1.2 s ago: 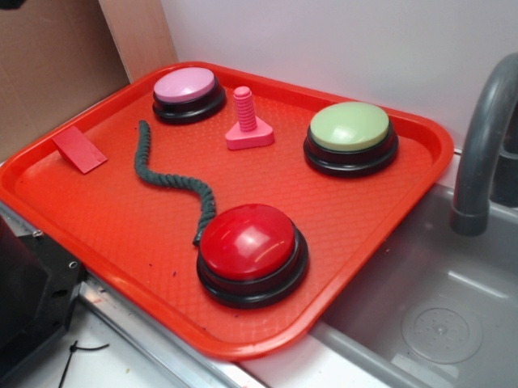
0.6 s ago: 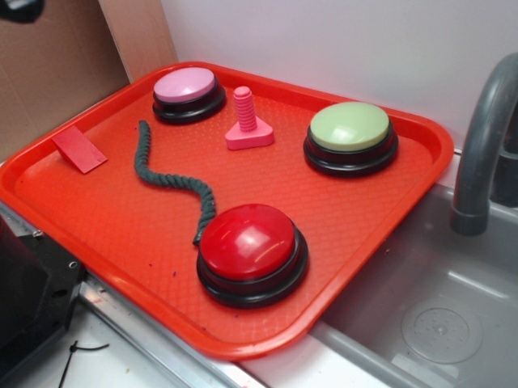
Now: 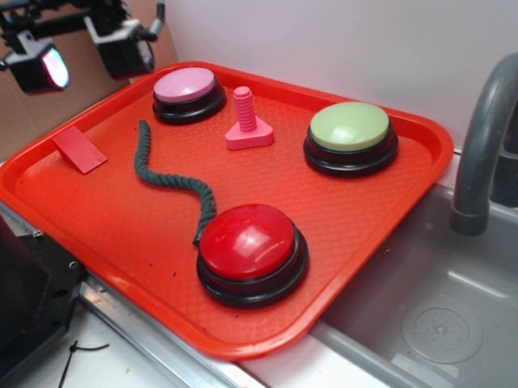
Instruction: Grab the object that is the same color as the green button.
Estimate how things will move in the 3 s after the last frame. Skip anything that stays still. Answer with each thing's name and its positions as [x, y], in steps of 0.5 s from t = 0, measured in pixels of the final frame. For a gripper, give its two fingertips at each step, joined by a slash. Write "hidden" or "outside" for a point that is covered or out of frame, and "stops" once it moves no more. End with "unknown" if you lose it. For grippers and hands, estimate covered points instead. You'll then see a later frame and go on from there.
dark green rope: [173, 181] [173, 181] [173, 181] [176, 177] [181, 171] [171, 164] [126, 125]
robot's right gripper: [68, 86]/[135, 72] [102, 134]/[164, 106] [138, 174]/[190, 141] [157, 181]/[195, 157] [168, 174]/[187, 161] [169, 171]/[184, 164] [139, 128]/[157, 126]

